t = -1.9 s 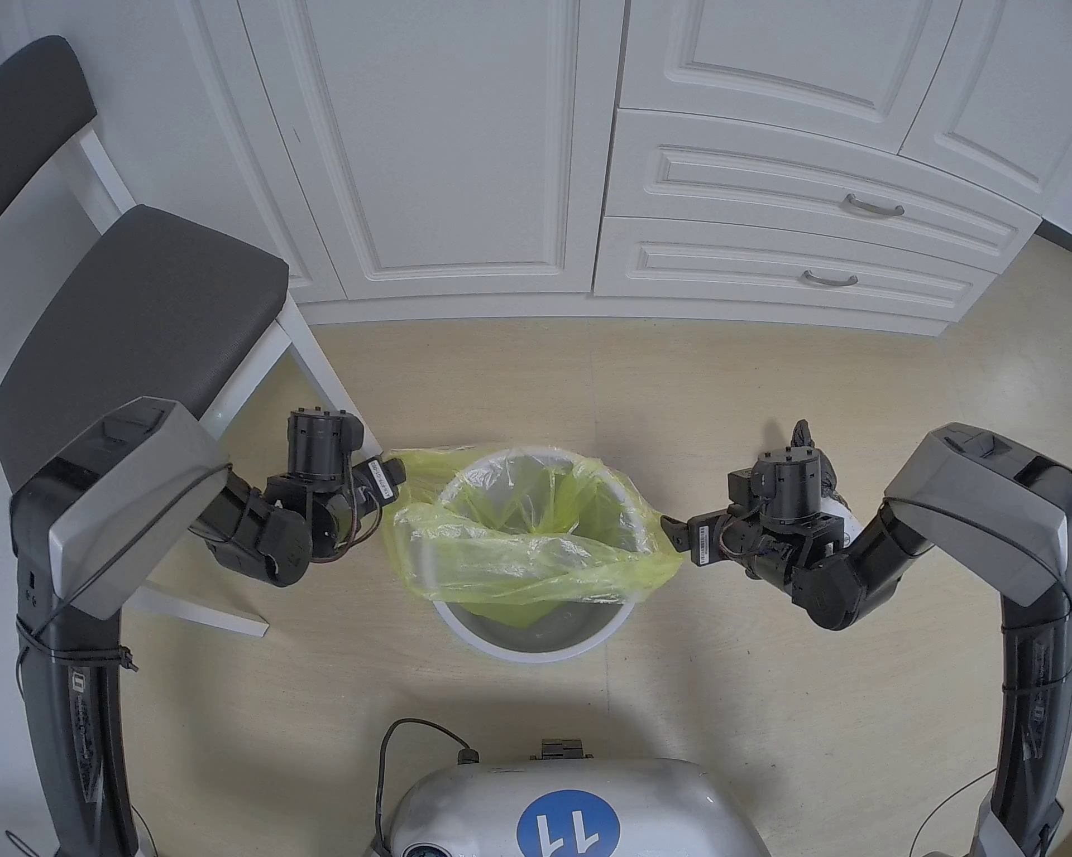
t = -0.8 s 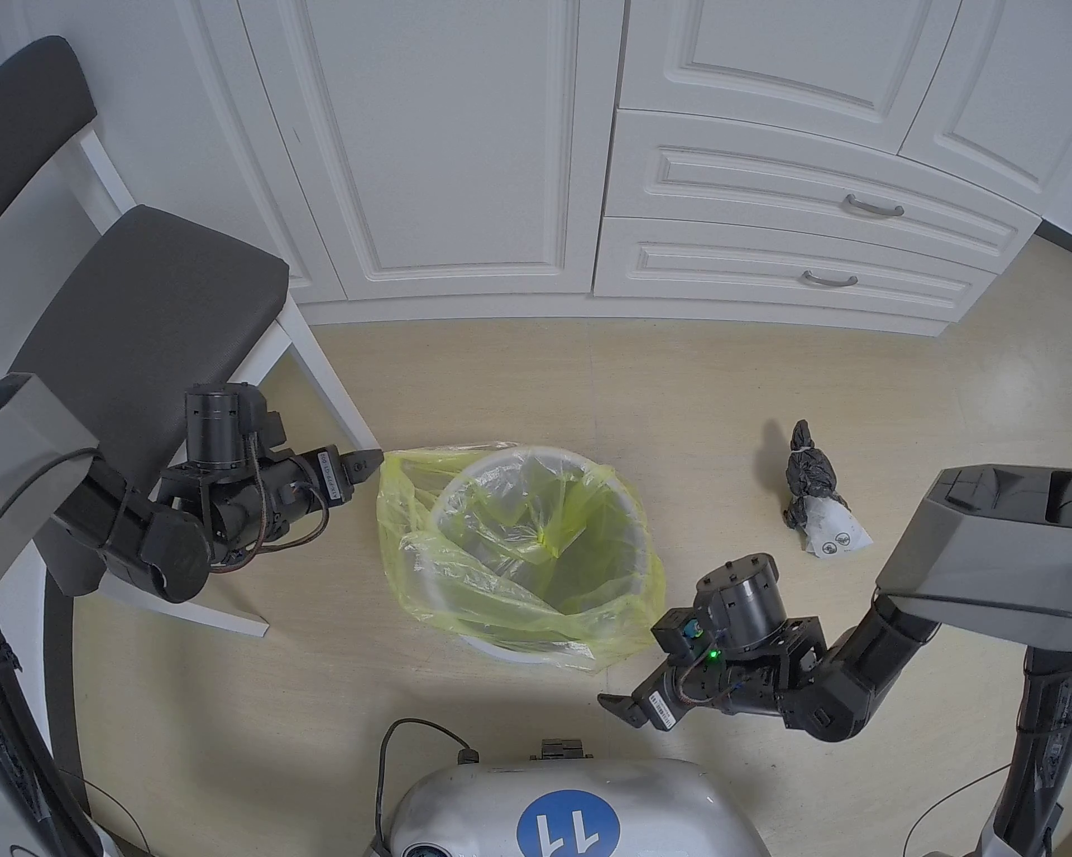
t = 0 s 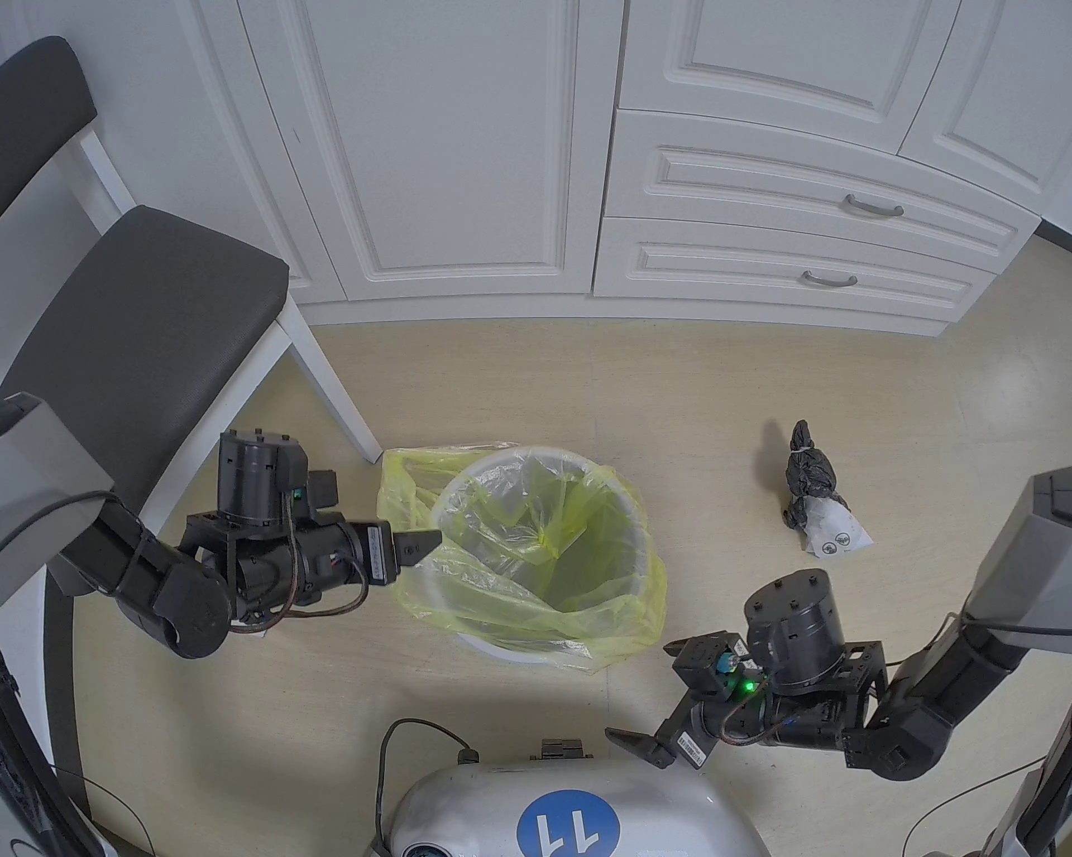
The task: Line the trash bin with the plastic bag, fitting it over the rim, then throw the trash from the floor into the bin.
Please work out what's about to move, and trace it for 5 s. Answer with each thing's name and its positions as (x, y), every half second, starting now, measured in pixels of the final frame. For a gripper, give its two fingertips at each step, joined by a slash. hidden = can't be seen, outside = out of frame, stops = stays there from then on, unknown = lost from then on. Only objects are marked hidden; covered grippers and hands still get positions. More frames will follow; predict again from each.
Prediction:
robot's left gripper: (359, 535)/(437, 536) (337, 616)/(410, 639) (343, 611)/(416, 631) (313, 558)/(393, 581) (302, 525)/(384, 548) (288, 521)/(369, 543) (286, 524)/(367, 547) (289, 529)/(369, 552) (294, 531)/(374, 554) stops
robot's right gripper: (612, 735)/(668, 656) (595, 657)/(667, 589) (555, 621)/(635, 565) (498, 617)/(578, 558) (495, 604)/(569, 548) (524, 669)/(585, 605) (552, 724)/(598, 646) (567, 725)/(609, 650) (567, 729)/(612, 650) (604, 696)/(652, 603) (680, 618)/(718, 544)

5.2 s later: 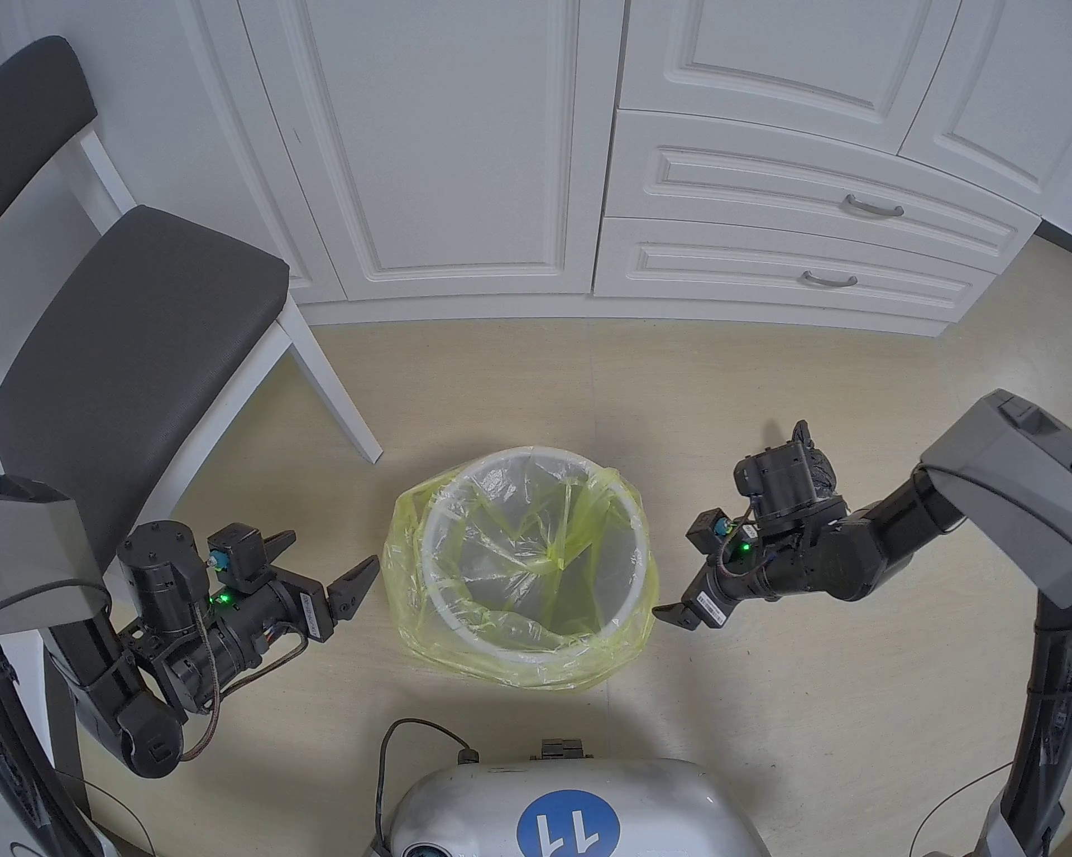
robot's left gripper: (295, 539)/(374, 562) (305, 549)/(385, 573) (305, 547)/(380, 552) (316, 555)/(383, 546) (353, 572)/(414, 554) (352, 560)/(412, 552) (341, 554)/(400, 544) (322, 557)/(375, 552) (341, 567)/(395, 564) (385, 560)/(443, 560) (382, 566)/(440, 566)
robot's right gripper: (660, 613)/(704, 550) (630, 590)/(681, 556) (659, 572)/(709, 551) (687, 603)/(739, 606) (687, 610)/(733, 628) (684, 621)/(731, 637) (682, 632)/(731, 644) (681, 639)/(731, 648) stops

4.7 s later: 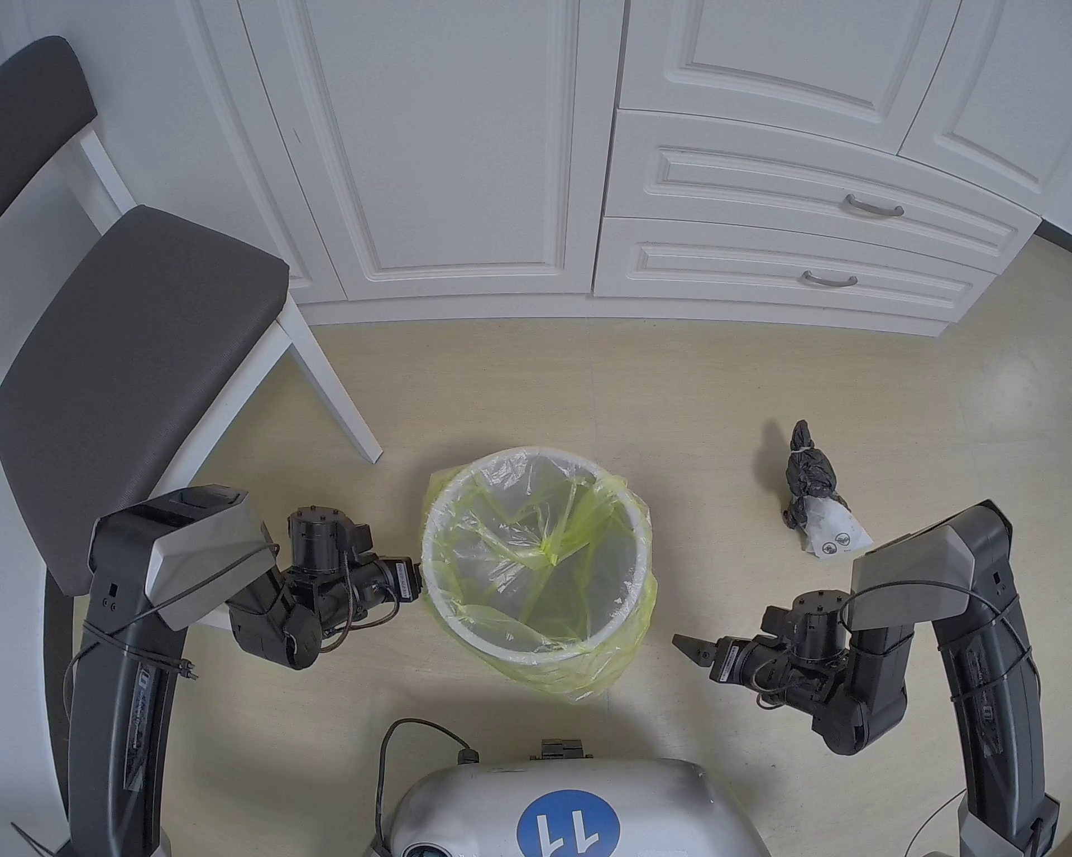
robot's left gripper: (387, 561)/(445, 561) (378, 568)/(436, 570) (370, 575)/(431, 576) (371, 578)/(432, 581) (368, 575)/(429, 578) (367, 567)/(430, 570) (361, 569)/(426, 572) (357, 573)/(421, 576) (345, 571)/(412, 575) (333, 554)/(402, 559) (333, 531)/(396, 541)
robot's right gripper: (678, 646)/(729, 651) (675, 629)/(726, 636) (653, 576)/(698, 586) (622, 581)/(667, 593) (640, 535)/(686, 546) (653, 502)/(699, 513) (638, 543)/(685, 548) (656, 544)/(699, 555) (658, 547)/(700, 559) (654, 553)/(697, 565) (671, 549)/(717, 567)

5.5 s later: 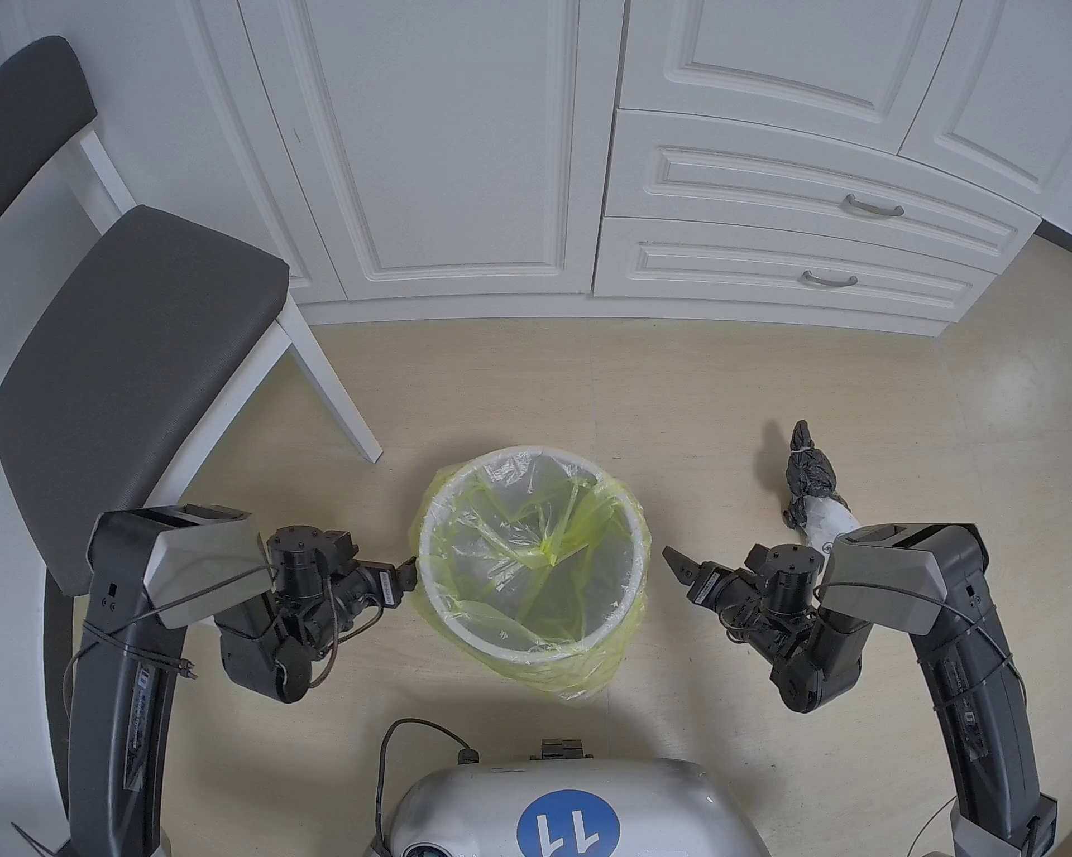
robot's left gripper: (359, 550)/(422, 556) (376, 553)/(441, 558) (324, 522)/(382, 528) (336, 536)/(393, 546) (364, 557)/(423, 566) (378, 541)/(437, 539) (362, 525)/(419, 522) (345, 542)/(401, 541) (364, 569)/(421, 574) (370, 568)/(430, 571) (367, 553)/(428, 548)

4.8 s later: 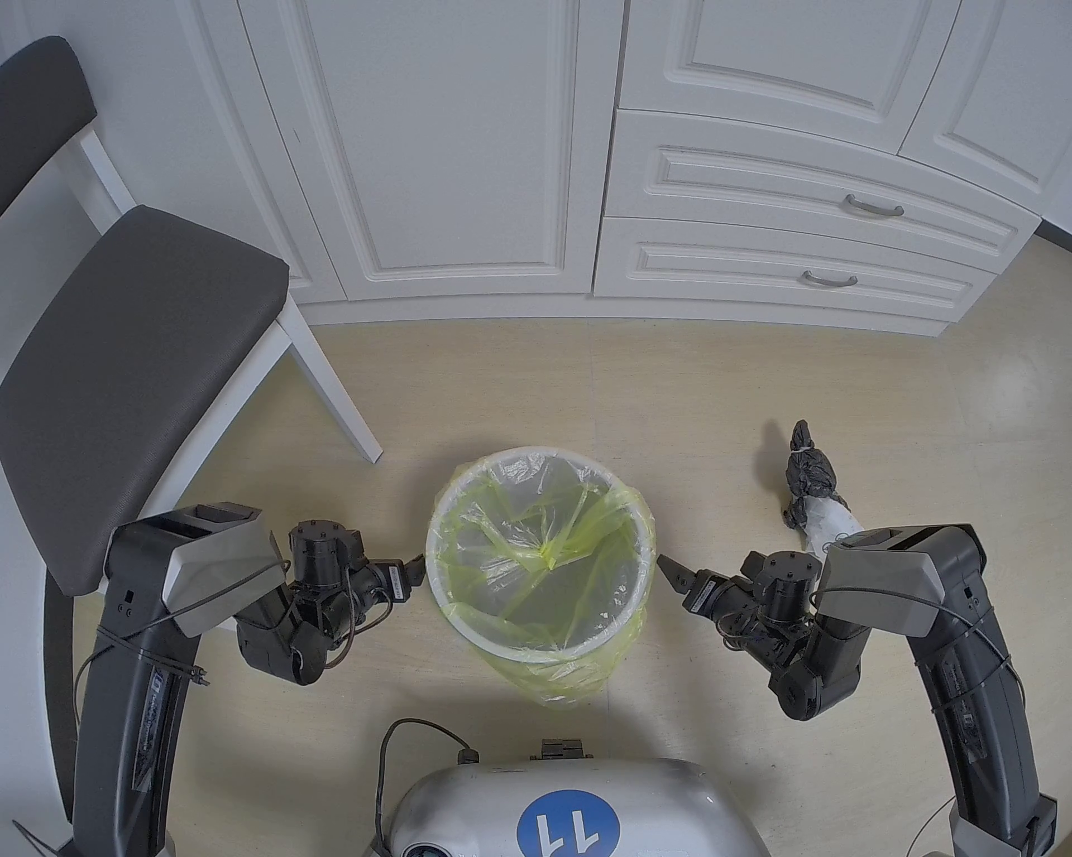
robot's left gripper: (365, 558)/(427, 558) (358, 547)/(421, 543) (350, 526)/(416, 530) (341, 510)/(409, 514) (337, 502)/(406, 506) (335, 496)/(405, 502) (308, 462)/(384, 475) (324, 420)/(407, 449) (285, 352)/(375, 387) (242, 303)/(335, 333) (215, 282)/(309, 309)
robot's right gripper: (662, 563)/(708, 579) (659, 567)/(711, 576) (657, 533)/(709, 542) (631, 562)/(685, 570) (626, 566)/(677, 575) (643, 564)/(698, 563) (677, 549)/(740, 525) (759, 546)/(826, 483) (810, 503)/(881, 439) (824, 499)/(890, 478) (806, 448)/(863, 451)

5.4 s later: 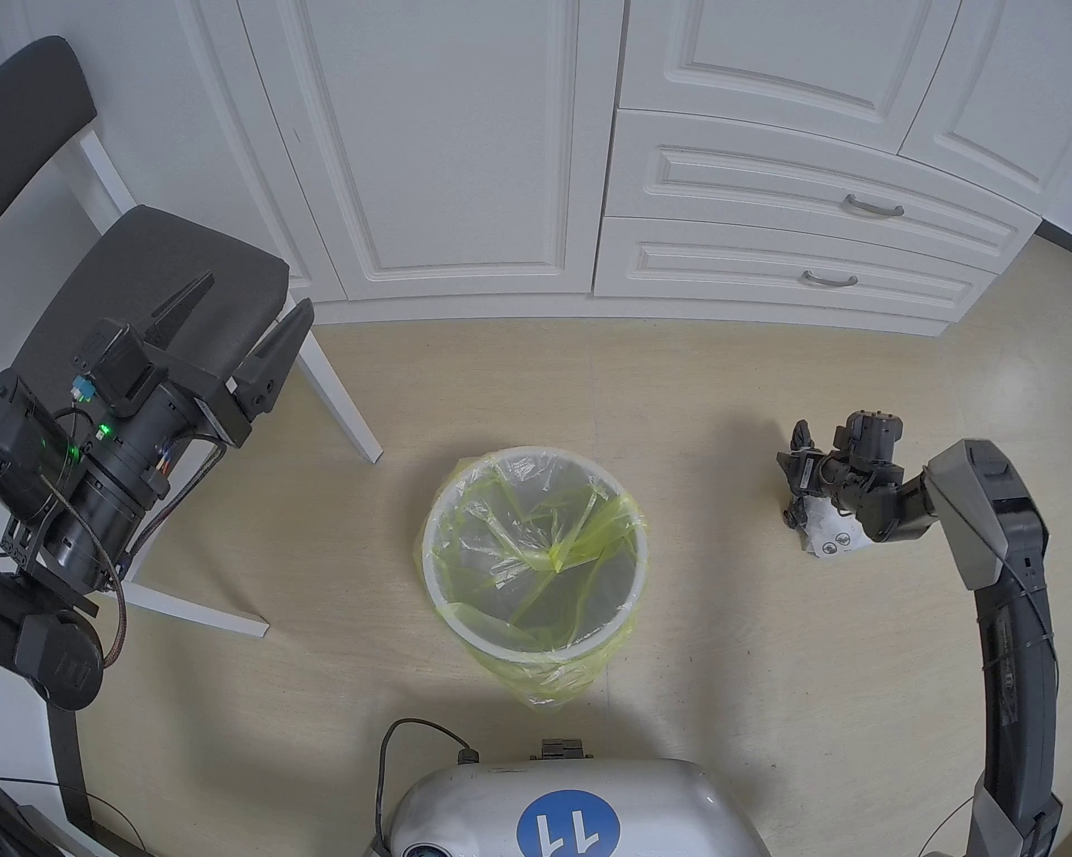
crumpled black and white wrapper: (819, 497) (816, 499) (813, 502) (760, 481) (695, 455) (629, 429) (574, 460) (522, 506) (504, 525) (510, 527) (515, 528)
robot's left gripper: (210, 280)/(304, 307) (209, 281)/(304, 308) (209, 281)/(304, 308) (210, 290)/(306, 322) (172, 280)/(274, 311) (39, 289)/(122, 300) outside/(76, 288) outside/(64, 288) outside/(54, 280) stops
robot's right gripper: (782, 460)/(832, 467) (776, 476)/(823, 485) (802, 479)/(806, 479) (787, 442)/(792, 443) (711, 313)/(717, 312) (603, 361)/(609, 358) (528, 441)/(534, 437) (493, 481)/(499, 477) (466, 514)/(471, 510) (475, 521)/(481, 518) (487, 505)/(531, 487)

